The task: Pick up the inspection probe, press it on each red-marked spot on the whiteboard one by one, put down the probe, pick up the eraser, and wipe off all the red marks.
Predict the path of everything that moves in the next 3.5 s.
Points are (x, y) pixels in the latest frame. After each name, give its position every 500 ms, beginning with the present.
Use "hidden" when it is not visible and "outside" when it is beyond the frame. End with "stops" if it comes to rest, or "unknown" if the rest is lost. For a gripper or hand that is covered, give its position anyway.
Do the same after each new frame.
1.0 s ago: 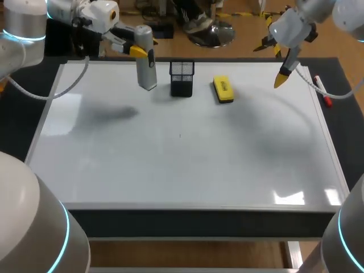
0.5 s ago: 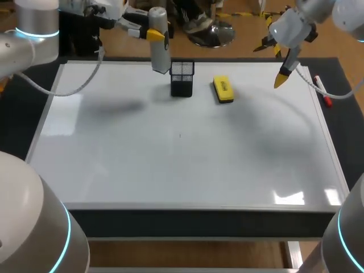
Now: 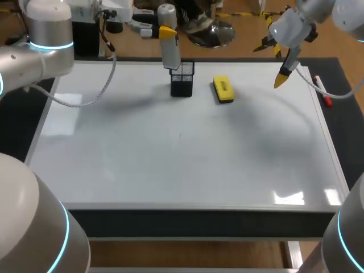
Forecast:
gray inspection probe: (169, 37) (173, 39) (177, 42) (180, 45) (182, 51) (183, 56) (183, 61) (183, 65)
robot's left gripper: (173, 25) (180, 25) (182, 29) (184, 33) (184, 37) (187, 43) (185, 48) (185, 52)

